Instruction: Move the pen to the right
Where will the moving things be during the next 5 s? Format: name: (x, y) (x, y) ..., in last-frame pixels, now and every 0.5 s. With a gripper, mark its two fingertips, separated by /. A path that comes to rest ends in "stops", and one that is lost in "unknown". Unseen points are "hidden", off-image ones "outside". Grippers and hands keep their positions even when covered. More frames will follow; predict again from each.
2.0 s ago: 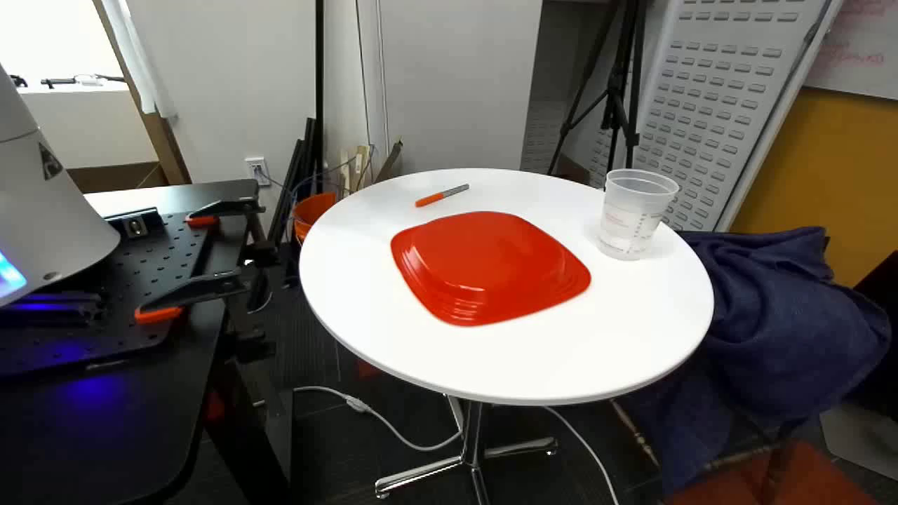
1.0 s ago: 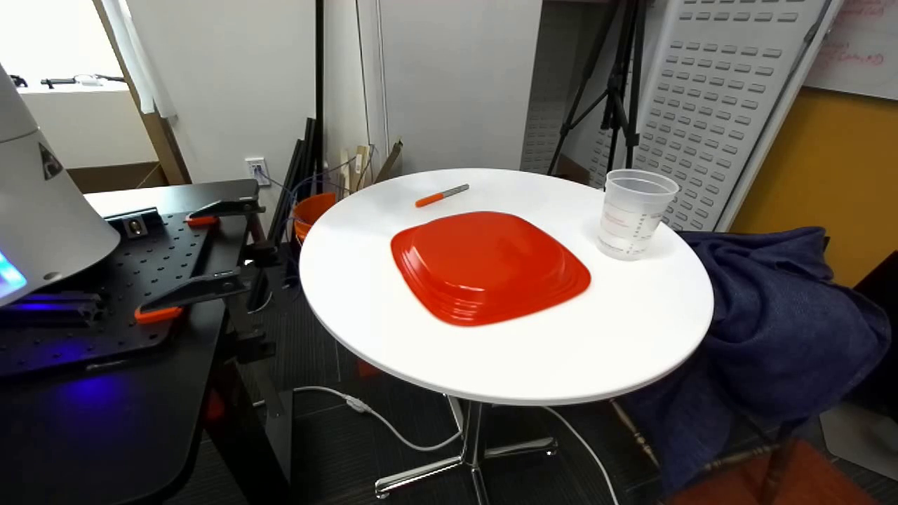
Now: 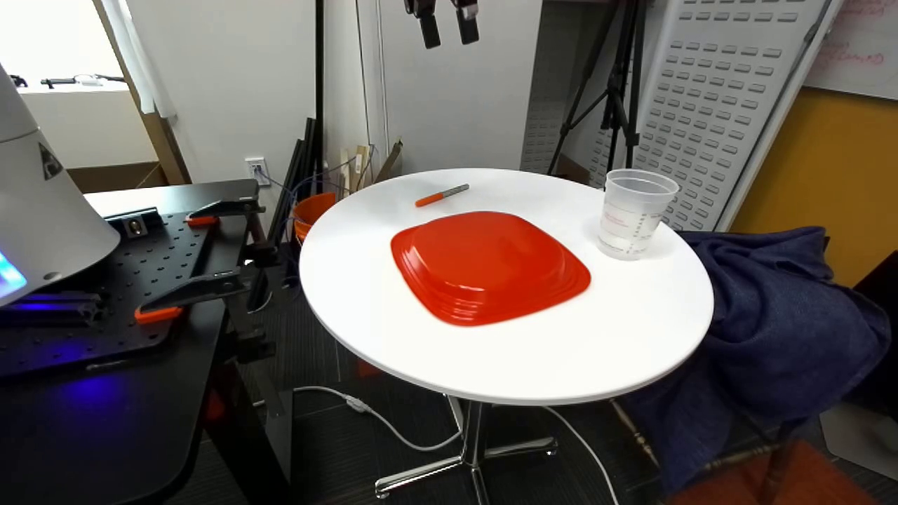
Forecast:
gripper: (471, 41)/(436, 45) (473, 63)/(434, 63) (479, 98)/(440, 94) (481, 103)/(442, 98) (480, 122)/(443, 114) (476, 148)/(442, 136) (471, 163)/(441, 146) (475, 176)/(444, 160) (468, 183)/(437, 168) (462, 189)/(431, 173) (463, 194)/(433, 178)

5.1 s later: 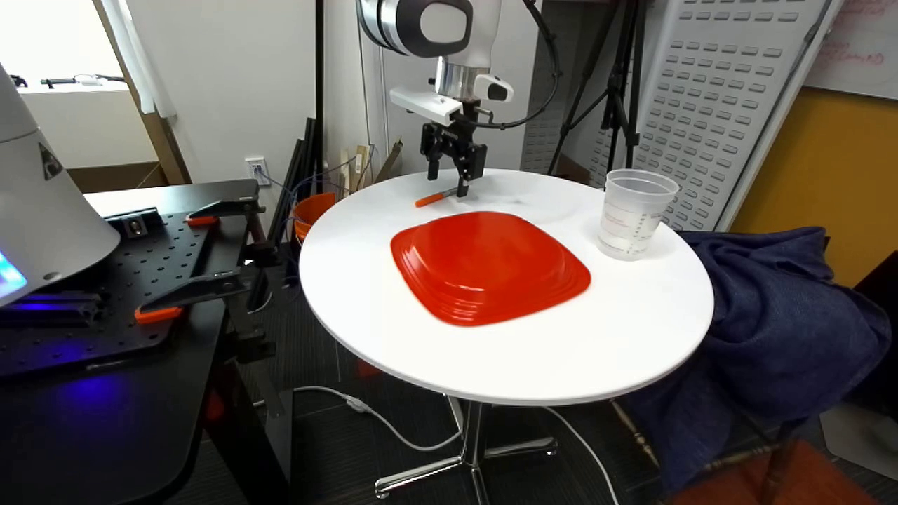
gray pen with orange cap: (442, 195) (442, 195) (442, 195) (442, 195) (444, 194) (448, 190) (454, 180) (460, 170) (467, 170) (477, 175) (493, 178)
gripper: (462, 195)/(434, 179) (461, 197)/(436, 184) (458, 199)/(439, 187) (454, 196)/(445, 191) (452, 195)/(448, 193) (459, 190)/(456, 188) (468, 168)/(465, 167) (474, 162)/(470, 160) (478, 169)/(475, 167) (489, 175)/(486, 172) (508, 177)/(504, 173)

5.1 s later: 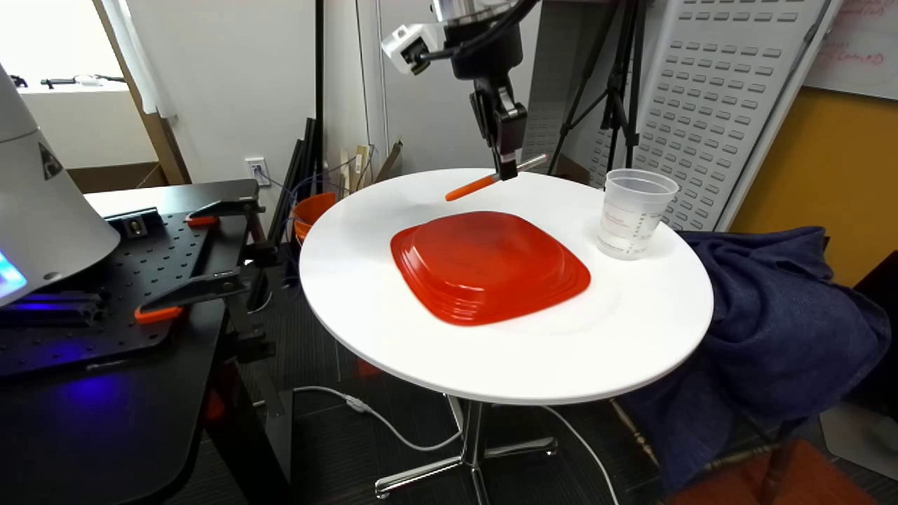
gray pen with orange cap: (495, 178) (519, 183) (545, 189) (558, 211) (563, 244) (567, 278) (571, 300) (566, 315) (570, 324) (572, 333) (574, 341)
gripper: (510, 177)/(507, 174) (534, 183)/(530, 179) (565, 185)/(560, 181) (580, 211)/(574, 206) (583, 253)/(577, 247) (587, 282)/(580, 275) (590, 302)/(583, 295) (580, 320)/(575, 312) (587, 329)/(582, 321) (597, 343)/(581, 315) (611, 349)/(577, 292)

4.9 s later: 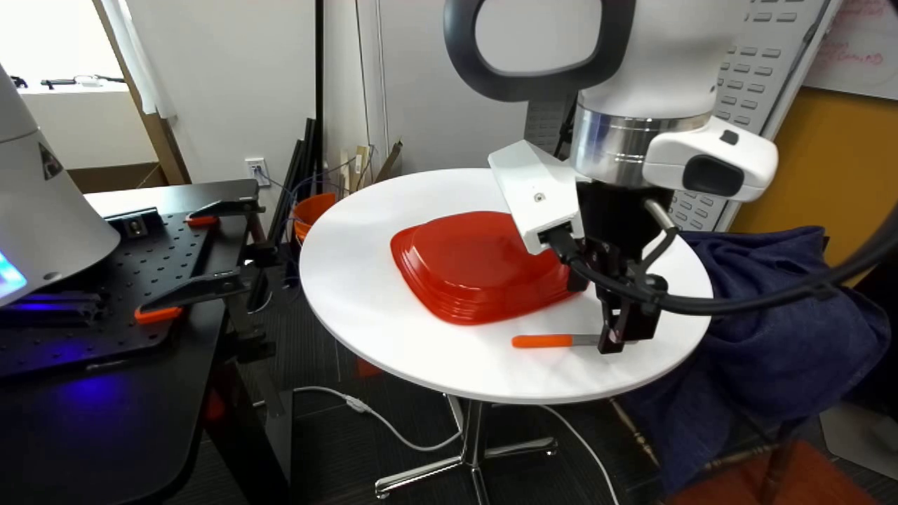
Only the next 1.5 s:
gripper: (610, 349)/(578, 294) (611, 346)/(576, 289) (595, 333)/(563, 278) (548, 286)/(522, 236)

